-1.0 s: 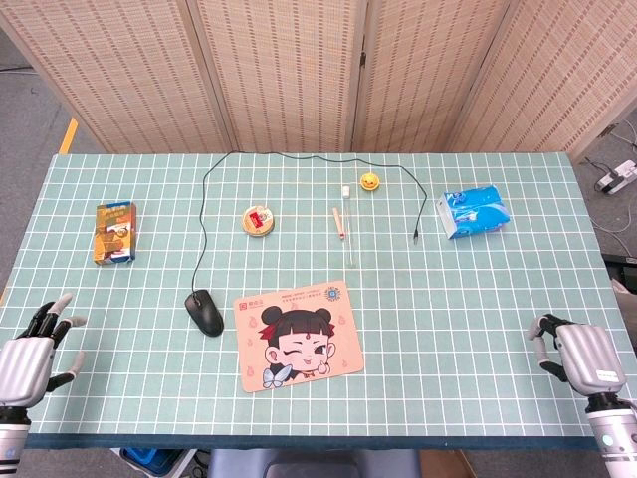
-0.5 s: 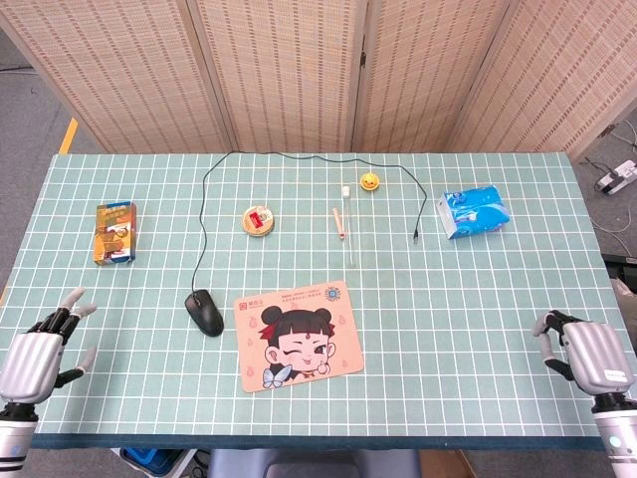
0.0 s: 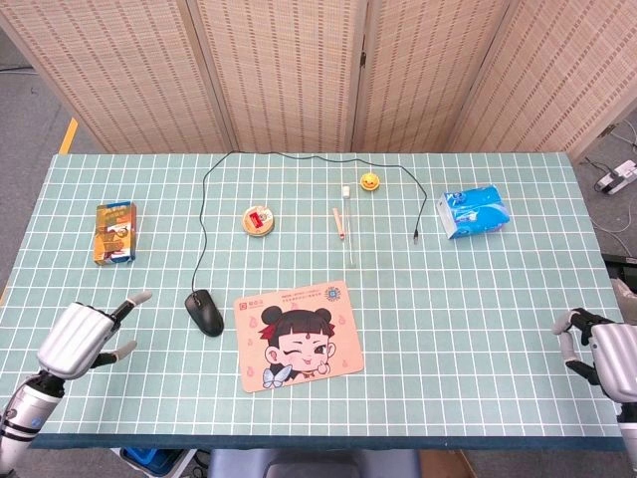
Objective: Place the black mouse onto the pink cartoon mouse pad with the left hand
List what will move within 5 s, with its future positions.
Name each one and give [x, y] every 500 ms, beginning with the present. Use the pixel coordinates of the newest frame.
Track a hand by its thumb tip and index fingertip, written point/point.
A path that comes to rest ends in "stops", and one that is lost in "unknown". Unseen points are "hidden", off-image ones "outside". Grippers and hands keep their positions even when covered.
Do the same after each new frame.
black wired mouse: [204, 313] [204, 313] [204, 313] [204, 313] [204, 313] [204, 313] [204, 313] [203, 313] [205, 315] [214, 320] [243, 329]
left robot hand: [134, 344]/[150, 294] [162, 345]/[201, 298] [188, 333]/[228, 300] [199, 330]/[243, 303] [199, 327]/[240, 301] [197, 324]/[234, 302] [196, 323]/[227, 304] [195, 323]/[222, 307] [197, 325]/[225, 308] [204, 328]/[234, 312] [232, 338]/[264, 323]
right robot hand: [563, 334]/[554, 332] [581, 332]/[571, 329] stops

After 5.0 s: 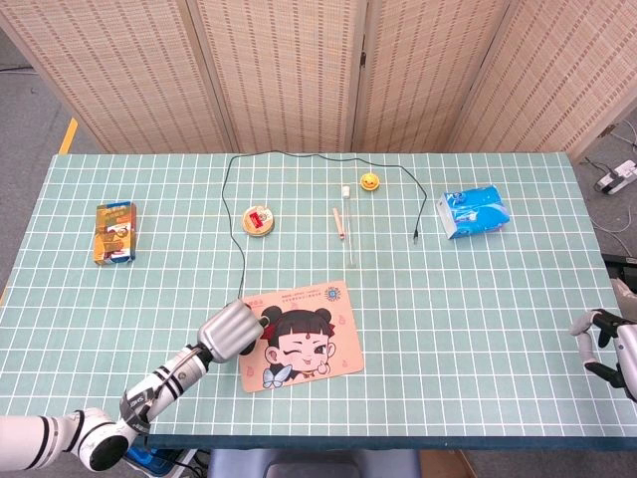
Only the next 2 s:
black wired mouse: [243, 329] [279, 339] [290, 342] stops
left robot hand: [232, 338]/[264, 323] [268, 347]/[298, 336] [277, 350]/[311, 333] [259, 345]/[296, 314] [233, 338]/[267, 300]
right robot hand: [581, 335]/[571, 333] [590, 336]/[578, 333] [599, 335]/[587, 332] [598, 335]/[587, 332] [594, 336]/[581, 333]

